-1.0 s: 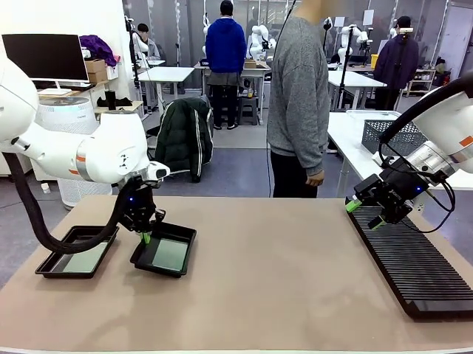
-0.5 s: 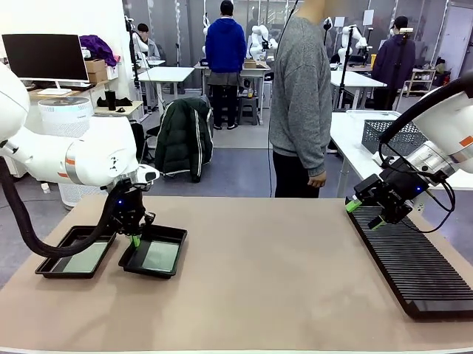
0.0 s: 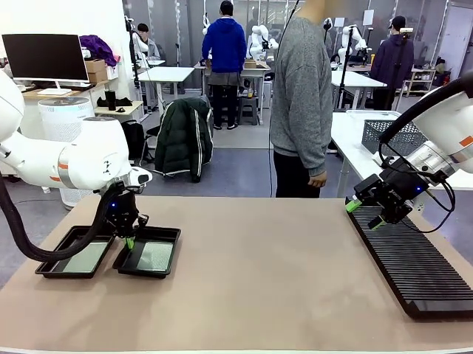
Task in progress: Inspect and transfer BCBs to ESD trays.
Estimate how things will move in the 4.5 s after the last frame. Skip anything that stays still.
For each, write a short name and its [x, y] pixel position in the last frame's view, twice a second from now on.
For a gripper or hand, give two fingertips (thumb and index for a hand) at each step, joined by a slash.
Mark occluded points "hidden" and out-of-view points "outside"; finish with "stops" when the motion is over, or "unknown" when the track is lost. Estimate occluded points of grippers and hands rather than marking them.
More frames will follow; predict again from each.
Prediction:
human hand: [323, 185]/[319, 187] [321, 184]/[317, 185] [321, 182]/[317, 183] [322, 177]/[318, 179] [322, 174]/[318, 175] [321, 171]/[317, 173] [320, 169]/[316, 171] [321, 173]/[317, 174] [322, 178]/[318, 179] [323, 182]/[318, 184]
robot's left gripper: [130, 247]/[129, 247] [125, 247]/[124, 247] [125, 247]/[119, 247] [131, 247]/[110, 248] [136, 241]/[104, 241] [135, 232]/[103, 231] [134, 222]/[100, 221] [132, 211]/[96, 210] [131, 206]/[96, 206] [131, 207]/[96, 206]

